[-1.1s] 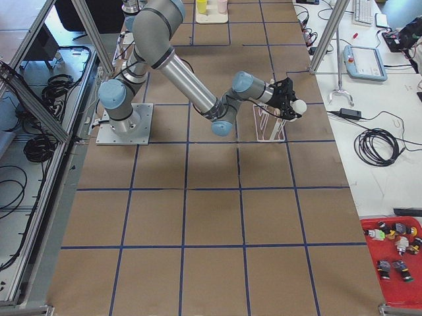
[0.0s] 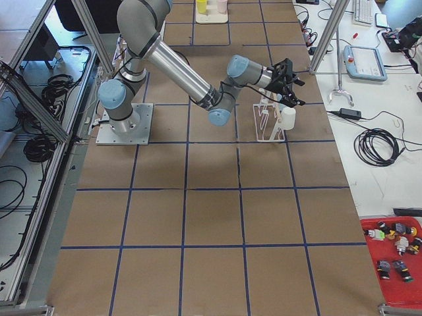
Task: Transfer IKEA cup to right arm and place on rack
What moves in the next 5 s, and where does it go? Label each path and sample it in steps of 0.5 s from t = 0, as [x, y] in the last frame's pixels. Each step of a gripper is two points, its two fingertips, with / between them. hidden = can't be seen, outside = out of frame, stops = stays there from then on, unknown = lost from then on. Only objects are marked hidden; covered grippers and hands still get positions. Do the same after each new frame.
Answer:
robot's right gripper: [305, 84]/[305, 102] [299, 66]/[300, 84] [279, 61]/[279, 78] [254, 59]/[253, 75] [233, 53]/[232, 67] [220, 48]/[219, 61] [218, 47]/[216, 60] stops

